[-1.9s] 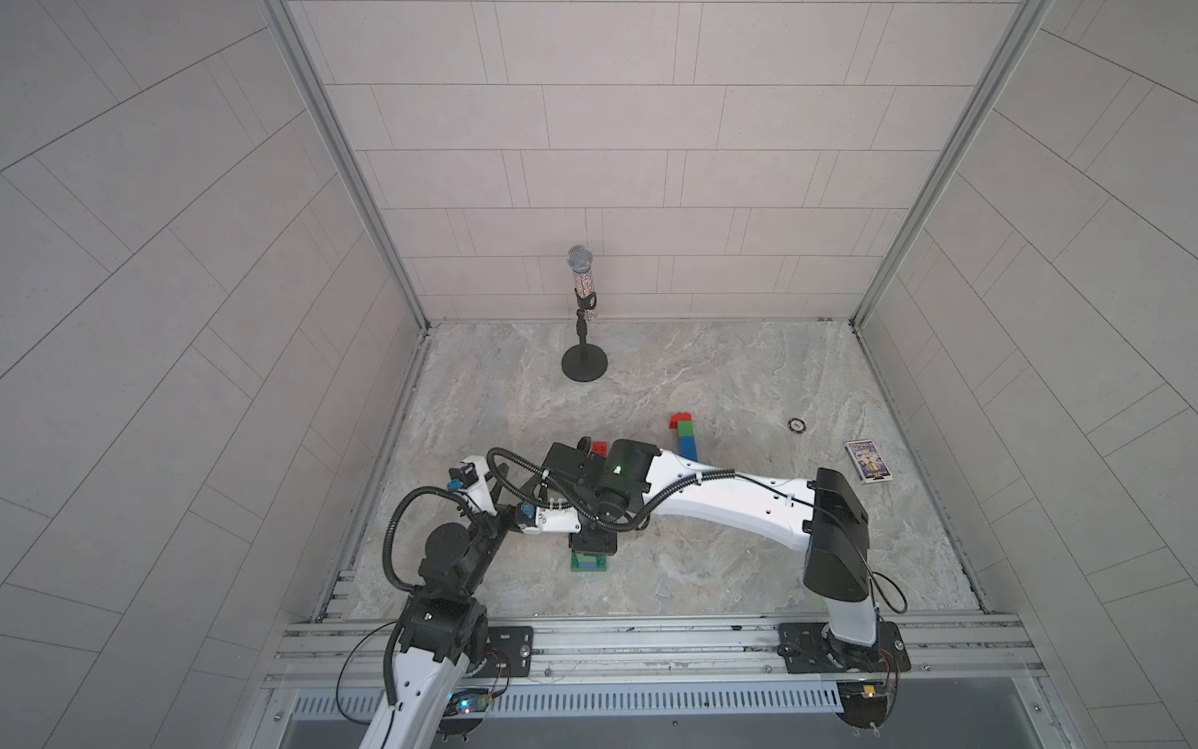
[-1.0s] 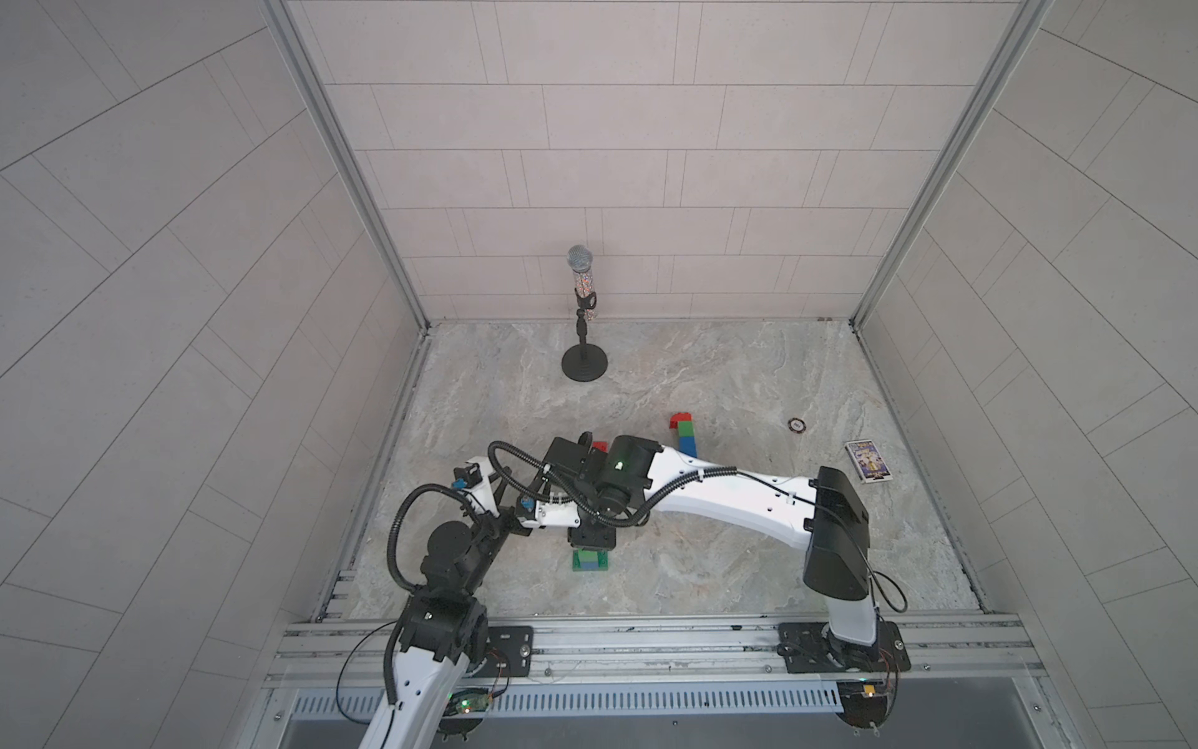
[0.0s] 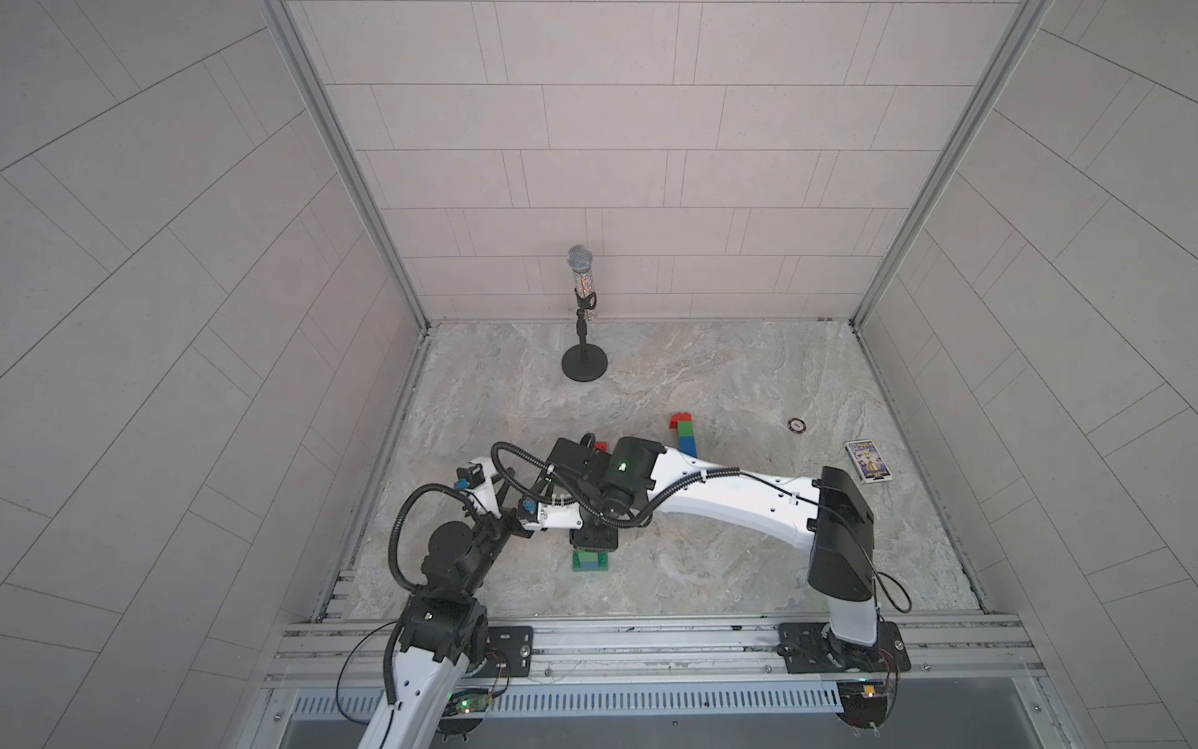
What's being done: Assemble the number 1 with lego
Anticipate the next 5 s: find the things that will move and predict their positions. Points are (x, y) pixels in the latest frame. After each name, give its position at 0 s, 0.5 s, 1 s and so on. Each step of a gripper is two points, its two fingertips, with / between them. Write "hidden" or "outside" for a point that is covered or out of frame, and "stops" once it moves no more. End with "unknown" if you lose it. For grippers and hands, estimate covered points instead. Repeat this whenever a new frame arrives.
left gripper: (528, 470)/(554, 487) (498, 470)/(534, 484) (468, 474)/(509, 465) (462, 476)/(502, 459) stops

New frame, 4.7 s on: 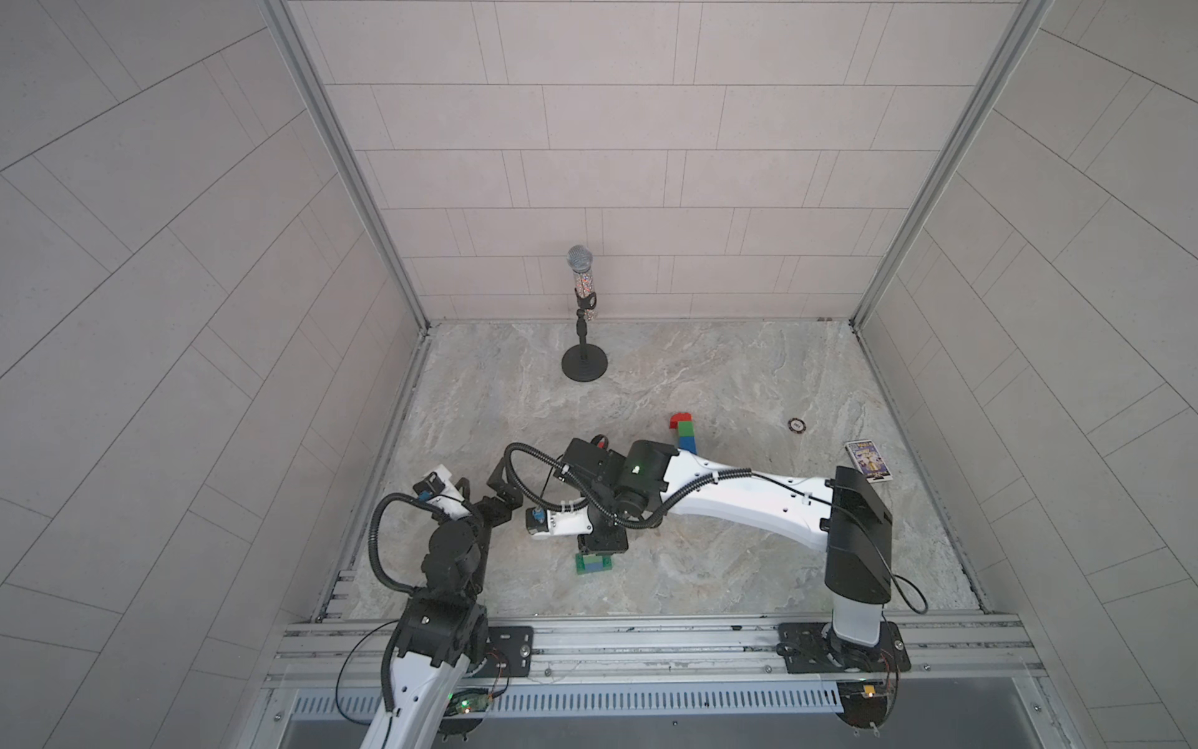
green, blue and yellow lego stack: (593, 551) (593, 551) (598, 544) (623, 511) (621, 499) stops
left gripper: (462, 476)/(504, 457) (462, 476)/(504, 457) (477, 473)/(517, 460) (530, 461)/(565, 477) (540, 457)/(575, 477) (536, 458)/(572, 477) (540, 460)/(572, 483) (528, 466)/(563, 479) stops
right gripper: (599, 549)/(597, 530) (597, 549)/(596, 530) (603, 541)/(602, 523) (623, 506)/(625, 489) (623, 501)/(627, 481) (622, 514)/(629, 484) (617, 465)/(605, 444) (595, 443)/(605, 434) (590, 448)/(608, 441) (591, 455)/(607, 444) (593, 462)/(607, 448)

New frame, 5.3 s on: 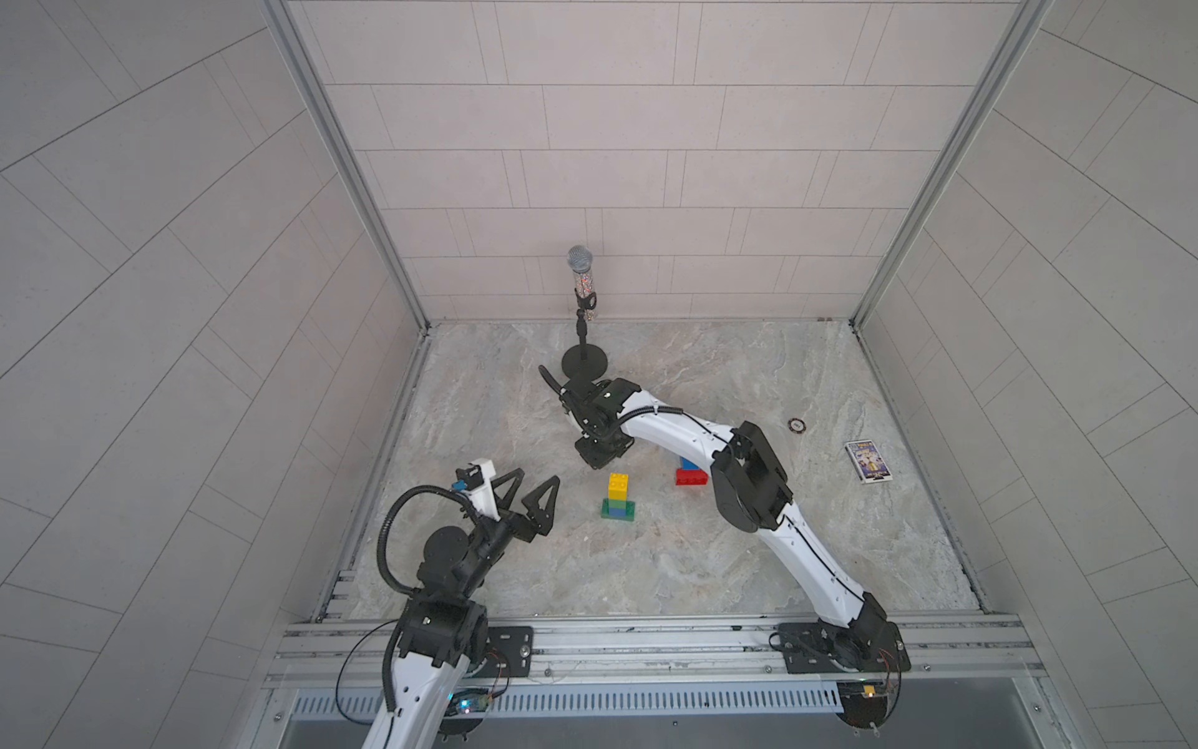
small red lego brick: hidden hidden (609, 447) (612, 479) stops
right gripper: (593, 466)/(606, 449) (608, 457)/(617, 440) (619, 461)/(624, 444) (623, 491)/(625, 474) (619, 492)/(621, 475) stops

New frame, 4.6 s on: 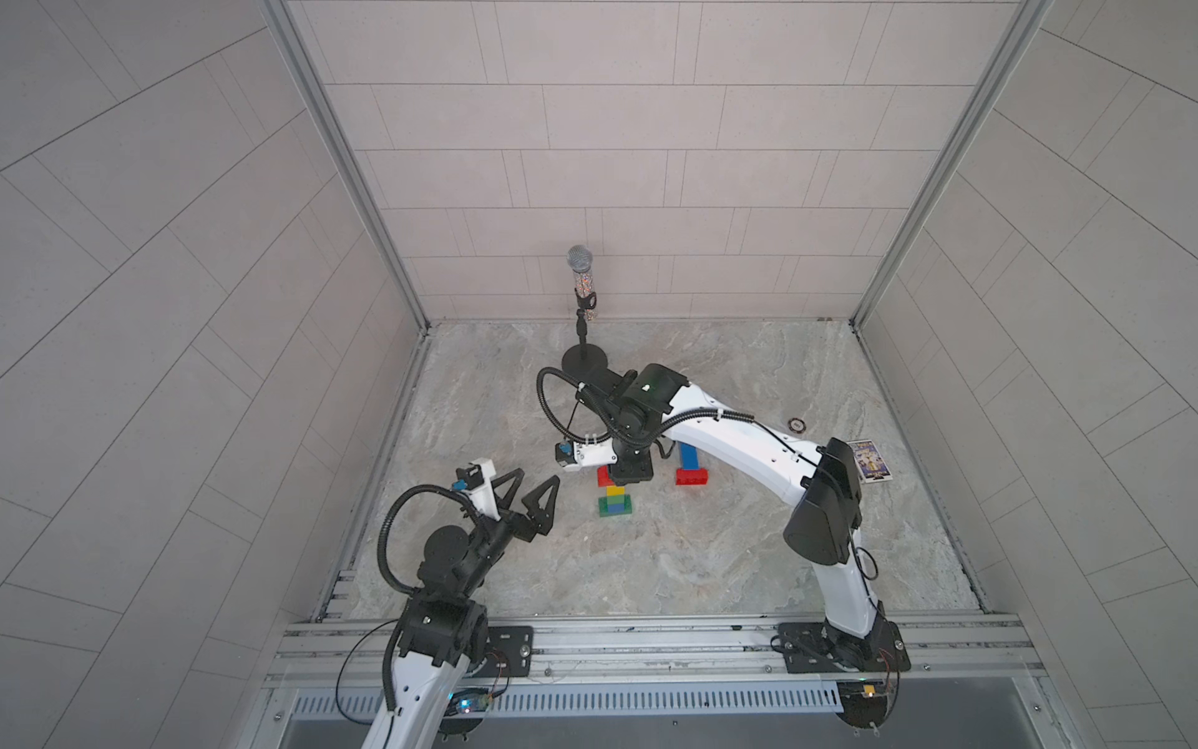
green, blue and yellow lego stack: (616, 494) (616, 494) (616, 494) (616, 494) (613, 496) (612, 496) (612, 496) (612, 496) (612, 495) (612, 487) (612, 468)
small red lego brick: (608, 477) (607, 477) (606, 477) (606, 477) (605, 479) (605, 479) (605, 479) (605, 479) (605, 475) (606, 453) hidden
right gripper: (620, 483)/(618, 466) (620, 483)/(618, 466) (620, 483)/(618, 466) (620, 483)/(618, 466) (618, 486)/(616, 469) (618, 506)/(615, 479) (618, 508)/(616, 477) (615, 489)/(616, 468) (613, 482)/(614, 465) (612, 470)/(615, 452) (622, 466)/(627, 444)

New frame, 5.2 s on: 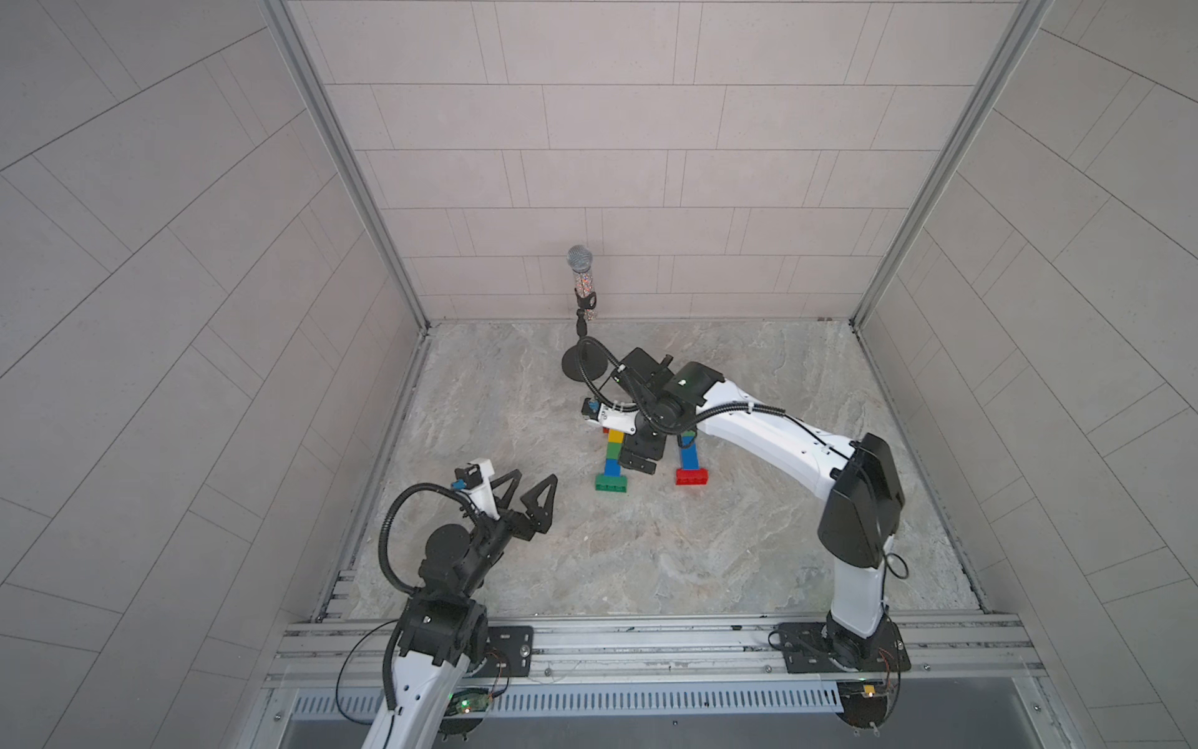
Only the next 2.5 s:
left gripper: (518, 470)/(556, 476) (495, 464)/(535, 461) (466, 439)/(509, 436) (453, 427)/(496, 423) (461, 419)/(505, 415) (462, 418)/(507, 414)
right gripper: (627, 466)/(633, 444) (735, 443)/(756, 467) (770, 432)/(815, 430) stops

